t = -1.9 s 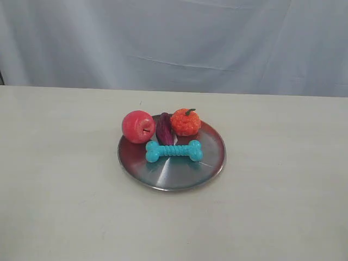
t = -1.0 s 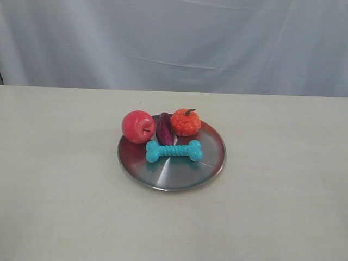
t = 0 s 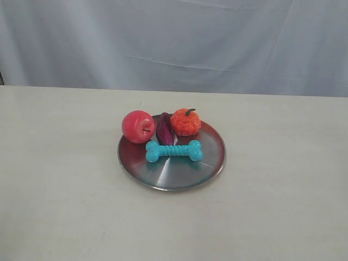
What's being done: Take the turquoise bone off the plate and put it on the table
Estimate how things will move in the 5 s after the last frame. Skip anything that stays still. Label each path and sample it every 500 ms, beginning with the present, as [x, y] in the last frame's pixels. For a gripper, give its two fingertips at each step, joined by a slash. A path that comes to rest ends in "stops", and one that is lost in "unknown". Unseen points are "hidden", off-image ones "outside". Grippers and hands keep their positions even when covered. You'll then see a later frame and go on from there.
turquoise toy bone: [174, 151] [174, 151] [174, 151] [174, 151] [174, 151] [174, 151] [174, 153] [172, 95] [273, 35] [281, 112] [280, 167]
red apple: [138, 127] [138, 127] [138, 127] [138, 127] [138, 127] [138, 127] [140, 128] [142, 129] [138, 134] [142, 131] [141, 130]
robot's right gripper: outside [345, 23]/[345, 23] [242, 84]/[242, 84] [189, 145]/[204, 129] [164, 148]/[177, 131] [162, 158]/[174, 142] [165, 158]/[173, 147] [161, 97]/[174, 88] [255, 37]/[277, 29] [282, 113]/[303, 109] [262, 171]/[280, 170]

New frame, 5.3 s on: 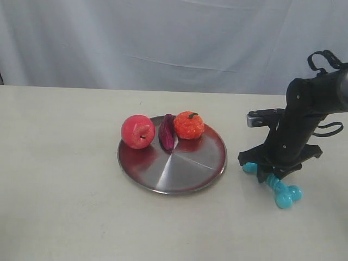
robot's right gripper: [257, 178]/[273, 176] [244, 177]/[268, 174] [277, 96]/[278, 96] outside outside outside outside outside outside outside outside

